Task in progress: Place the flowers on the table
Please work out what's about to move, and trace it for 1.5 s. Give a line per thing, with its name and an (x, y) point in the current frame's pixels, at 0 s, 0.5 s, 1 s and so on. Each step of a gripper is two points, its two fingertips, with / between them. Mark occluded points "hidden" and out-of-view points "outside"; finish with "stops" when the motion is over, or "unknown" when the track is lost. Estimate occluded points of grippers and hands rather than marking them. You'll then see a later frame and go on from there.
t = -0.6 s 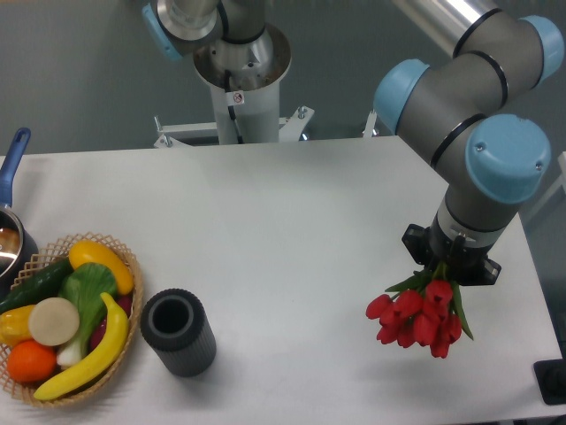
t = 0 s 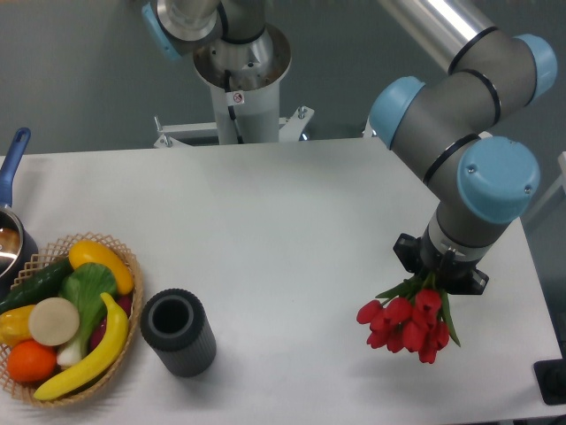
bunch of red tulips: (410, 316) (389, 316) (376, 329) (372, 339)
gripper: (431, 289)/(421, 284) (410, 291)/(402, 286) (394, 295)/(378, 285) (407, 302)/(362, 275)

